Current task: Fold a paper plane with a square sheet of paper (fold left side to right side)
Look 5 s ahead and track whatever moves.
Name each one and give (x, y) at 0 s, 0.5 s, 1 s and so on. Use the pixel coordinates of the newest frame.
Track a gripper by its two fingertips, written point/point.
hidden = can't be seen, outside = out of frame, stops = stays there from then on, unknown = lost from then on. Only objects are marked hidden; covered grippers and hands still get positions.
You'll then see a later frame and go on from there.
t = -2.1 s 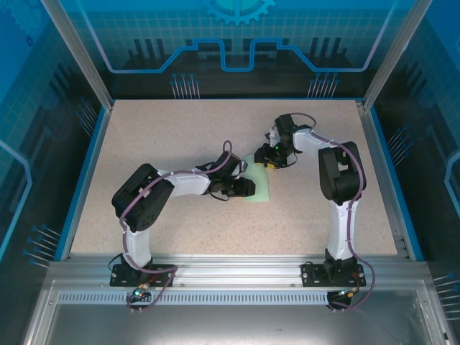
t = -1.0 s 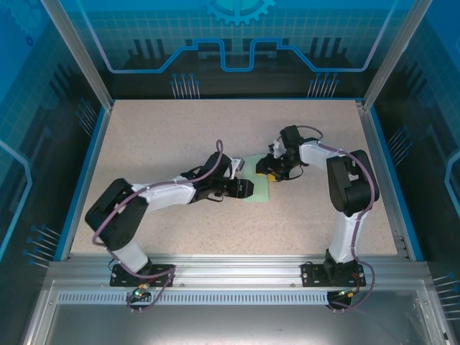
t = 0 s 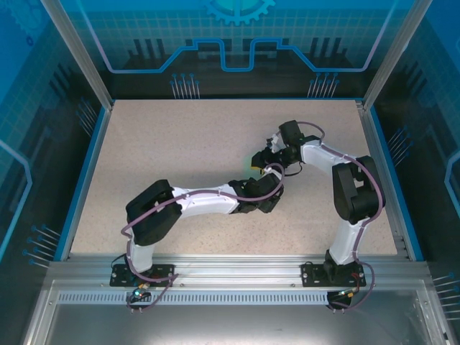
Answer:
robot's left gripper: (256, 187)/(271, 198) (257, 191)/(262, 195) (260, 193)/(261, 194) (257, 193)/(258, 193) (254, 188)/(254, 188) (251, 188)/(251, 188) (250, 186)/(250, 186) (246, 182)/(247, 182) stops
robot's right gripper: (251, 168)/(258, 173) (251, 168)/(258, 173) (252, 170)/(259, 175) (264, 152)/(277, 160) (275, 189)/(277, 190) (262, 197)/(264, 197) stops

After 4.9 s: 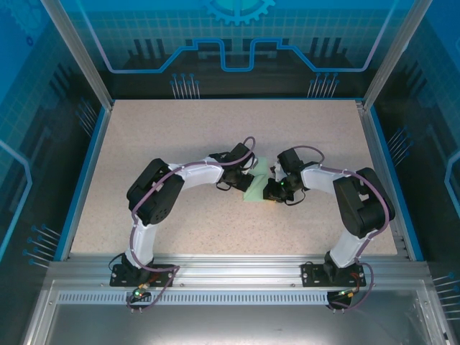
robot's left gripper: (244, 184)/(245, 184) (244, 183)/(244, 183) (244, 183)/(245, 183) (244, 183)/(245, 183) (244, 183)/(245, 183) (243, 182)/(247, 184) (240, 175)/(249, 179) (250, 192)/(257, 194) (249, 195)/(257, 197) (248, 197)/(255, 199) (242, 203)/(248, 204)
robot's right gripper: (264, 199)/(267, 199) (264, 199)/(267, 199) (264, 193)/(266, 194) (254, 174)/(256, 175) (255, 180)/(256, 181) stops

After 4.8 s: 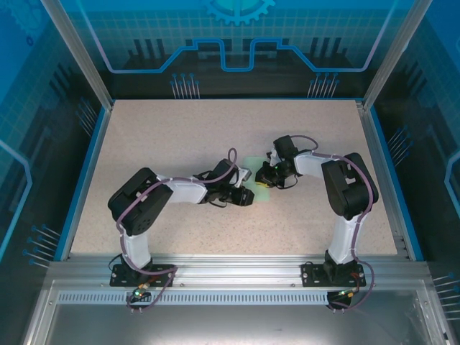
robot's left gripper: (246, 199)/(252, 200) (238, 205)/(244, 207) (248, 189)/(254, 190) (246, 195)/(252, 196) (246, 196)/(251, 197) (245, 196)/(250, 197) (247, 195)/(251, 196) (247, 195)/(251, 196) (246, 195)/(251, 197) (260, 181)/(265, 182) (256, 187)/(261, 188)
robot's right gripper: (256, 182)/(258, 183) (256, 182)/(258, 183) (256, 182)/(258, 183) (256, 182)/(258, 183) (252, 186)/(253, 186) (252, 189)/(253, 189) (259, 183)/(260, 183) (264, 178)/(265, 179) stops

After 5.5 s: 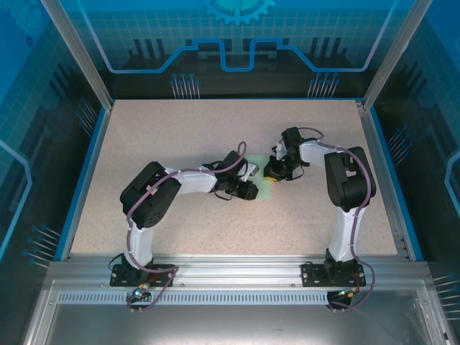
light green paper: (258, 178) (258, 178) (259, 177) (259, 177) (258, 176) (258, 175) (260, 160) (265, 138) (264, 129) (260, 133) (256, 137)
robot's left gripper: (251, 194)/(255, 196) (240, 205)/(245, 207) (234, 184)/(246, 186) (249, 177)/(257, 178) (249, 176)/(250, 176) (246, 175)/(248, 175) (232, 170)/(245, 171) (221, 158)/(236, 156) (240, 152)/(246, 153) (246, 153)/(248, 153) (246, 153)/(246, 154)
robot's right gripper: (264, 178)/(265, 178) (263, 177)/(265, 178) (270, 167)/(279, 171) (270, 178)/(279, 182) (265, 178)/(274, 183) (258, 176)/(266, 180) (255, 177)/(255, 177) (265, 144)/(265, 144) (259, 138)/(259, 138) (254, 139)/(254, 139) (255, 144)/(257, 144)

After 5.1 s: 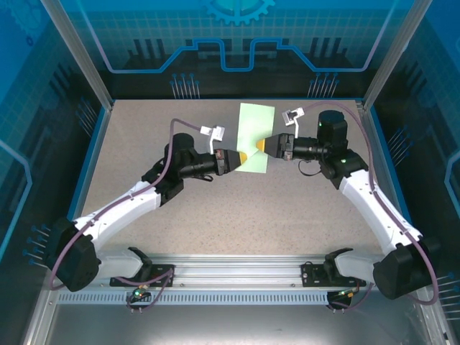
light green paper: (255, 137) (248, 155) (241, 173) (236, 188) stops
robot's left gripper: (246, 157)/(246, 157) (232, 176)/(233, 176) (227, 191)/(230, 192) (241, 196)/(255, 202) (213, 180)/(234, 179) (205, 189)/(222, 182) (208, 189)/(225, 181) (215, 192)/(228, 186) (221, 189)/(232, 184) (224, 189)/(233, 184) (225, 187)/(233, 183)
robot's right gripper: (257, 145)/(260, 145) (298, 159)/(317, 164) (305, 171)/(325, 179) (301, 173)/(320, 180) (264, 177)/(279, 181) (240, 167)/(253, 169) (238, 169)/(250, 171) stops

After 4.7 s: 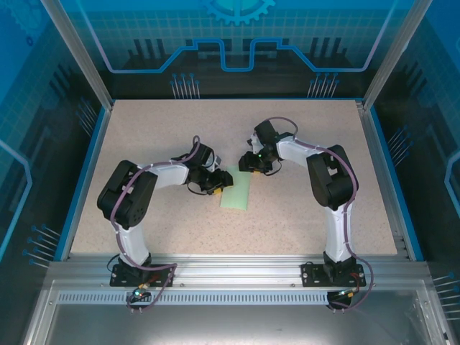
robot's left gripper: (224, 190)/(232, 186) (226, 186)/(232, 182) (225, 187)/(230, 184) (224, 190)/(228, 188) (225, 189)/(225, 189) (225, 189)/(225, 189) (226, 188)/(226, 188) (227, 189)/(227, 188) (222, 190)/(228, 187) (217, 177)/(223, 173) (241, 173)/(246, 171)
robot's right gripper: (241, 171)/(251, 172) (241, 171)/(251, 172) (241, 171)/(251, 172) (241, 171)/(251, 172) (240, 171)/(251, 171) (243, 193)/(255, 186) (224, 218)/(233, 204) (222, 207)/(227, 199) (227, 202)/(227, 202) (232, 206)/(232, 206) (233, 206)/(233, 206)

